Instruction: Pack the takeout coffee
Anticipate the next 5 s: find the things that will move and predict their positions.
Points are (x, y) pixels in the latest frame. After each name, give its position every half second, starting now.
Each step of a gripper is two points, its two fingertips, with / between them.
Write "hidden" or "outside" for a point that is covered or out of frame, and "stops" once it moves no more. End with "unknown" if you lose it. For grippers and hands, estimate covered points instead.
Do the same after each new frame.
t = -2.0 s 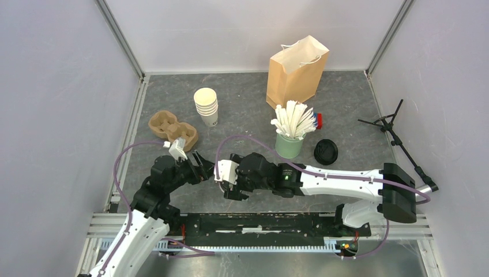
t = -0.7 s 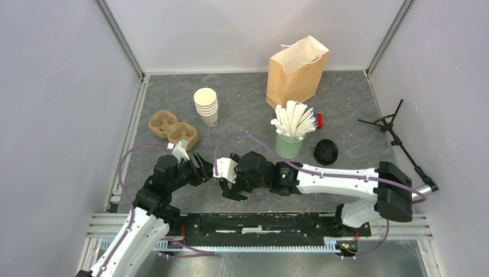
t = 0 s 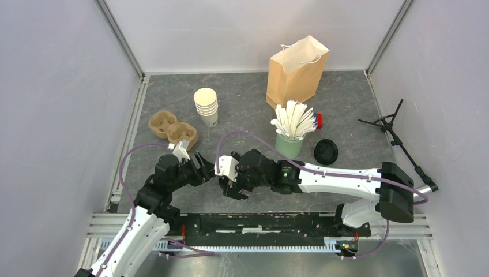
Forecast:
robot's right gripper: (230, 193)/(234, 169) (230, 193)/(235, 169) (230, 193)/(235, 170) (229, 192)/(234, 169) (230, 192)/(235, 168) (232, 187)/(236, 168) (235, 180)/(236, 177) (237, 180)/(238, 177) (237, 181)/(238, 178) (235, 182)/(236, 177) (233, 188)/(232, 179)

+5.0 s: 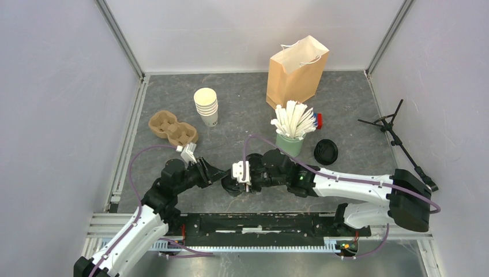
robot's left gripper: (223, 174)/(227, 173) (223, 175)/(227, 173) (223, 174)/(227, 172) (223, 174)/(227, 172) (221, 174)/(226, 172) (218, 165)/(227, 161) (215, 149)/(232, 147) (200, 139)/(220, 139) (199, 143)/(219, 144) (198, 158)/(217, 152) (200, 159)/(219, 152)
robot's right gripper: (233, 188)/(232, 179) (231, 189)/(231, 185) (232, 189)/(232, 187) (231, 191)/(231, 188) (230, 189)/(230, 185) (237, 187)/(240, 170) (253, 156)/(269, 136) (266, 108)/(290, 95) (293, 74)/(314, 75) (300, 61)/(313, 69) (308, 49)/(320, 60)

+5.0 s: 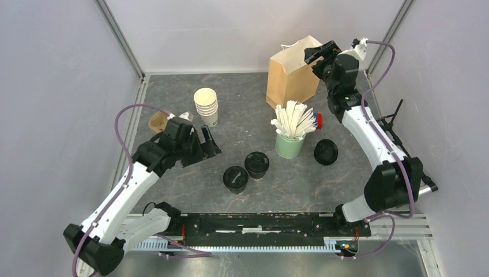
brown paper bag: (296, 73) (294, 76) (282, 88) (264, 103) (264, 103) (263, 103) (257, 102) stops
robot's left gripper: (200, 159)/(220, 151) (201, 138)/(221, 133) (202, 92)/(222, 92) (217, 78)/(236, 88) (236, 78)/(251, 93) (248, 71)/(259, 83) (251, 66)/(251, 66) (250, 78)/(250, 78) (243, 89)/(243, 89) (240, 88)/(243, 84) (232, 88)/(240, 81)
robot's right gripper: (308, 49)/(319, 61) (299, 55)/(300, 56) (281, 62)/(281, 62) (263, 83)/(263, 83) (263, 89)/(263, 89) (263, 93)/(263, 93) (265, 99)/(265, 99) (267, 100)/(267, 100) (267, 100)/(267, 100) (266, 99)/(268, 99) (270, 97)/(275, 97)

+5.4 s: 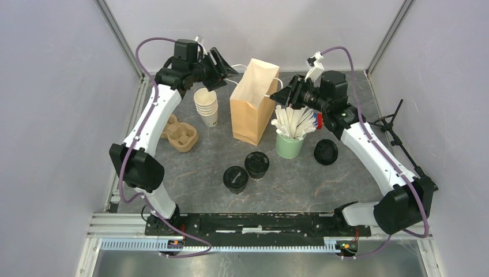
cardboard cup carrier: (173, 129) (173, 129) (173, 129) (173, 129) (173, 129) (173, 129) (173, 129) (173, 129) (173, 129) (171, 126) (169, 115)
robot's left gripper: (227, 82)/(237, 74) (211, 84)/(229, 73) (160, 117)/(179, 105) (158, 124)/(171, 110) (165, 131)/(173, 120) (168, 131)/(175, 122) (168, 132)/(175, 124) (169, 132)/(176, 124) (169, 132)/(175, 126) (168, 128)/(174, 124) (163, 122)/(169, 117)
robot's right gripper: (271, 96)/(277, 96) (273, 90)/(285, 91) (284, 99)/(301, 99) (287, 104)/(306, 102) (289, 104)/(309, 101) stops

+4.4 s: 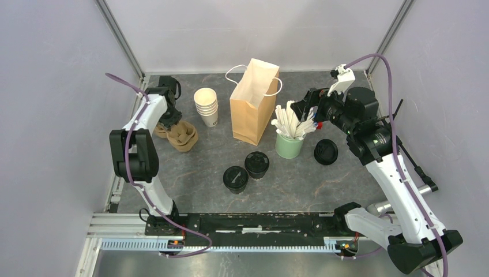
cardboard cup carrier: (172, 127) (170, 122) (168, 88) (209, 55) (240, 57) (258, 61) (261, 67) (260, 69) (258, 69) (257, 70) (255, 80)
robot's left gripper: (169, 129)/(174, 125) (164, 124)/(169, 119) (163, 90)/(169, 85) (207, 56)/(214, 55) (238, 52)/(244, 53) (256, 63)/(262, 64) (258, 66)/(263, 68) (254, 71)/(260, 74) (252, 70)/(258, 72) (253, 68)/(259, 71) (251, 85)/(257, 88)
robot's right gripper: (292, 104)/(313, 100) (292, 104)/(313, 100) (290, 110)/(311, 106) (281, 100)/(299, 100) (272, 88)/(286, 91) (276, 88)/(278, 88) stops

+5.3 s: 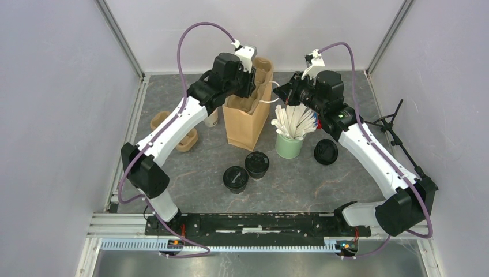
cardboard cup carrier: (254, 86) (249, 97) (248, 102) (247, 108) (246, 112) stops
robot's left gripper: (248, 84)/(255, 87) (242, 95)/(249, 97) (242, 101)/(248, 104) (239, 105)/(248, 108) (241, 93)/(255, 97) (224, 74)/(248, 78) (202, 104)/(227, 108) (191, 134)/(215, 134) (199, 142)/(220, 136) (207, 130)/(223, 117) (200, 130)/(216, 117)
robot's right gripper: (275, 89)/(275, 89) (273, 90)/(273, 90) (270, 92)/(270, 92) (270, 92)/(270, 92) (269, 94)/(269, 94) (265, 95)/(276, 94) (264, 107)/(283, 99) (258, 133)/(275, 119) (249, 156)/(260, 133) (260, 175)/(263, 151) (255, 175)/(256, 151)

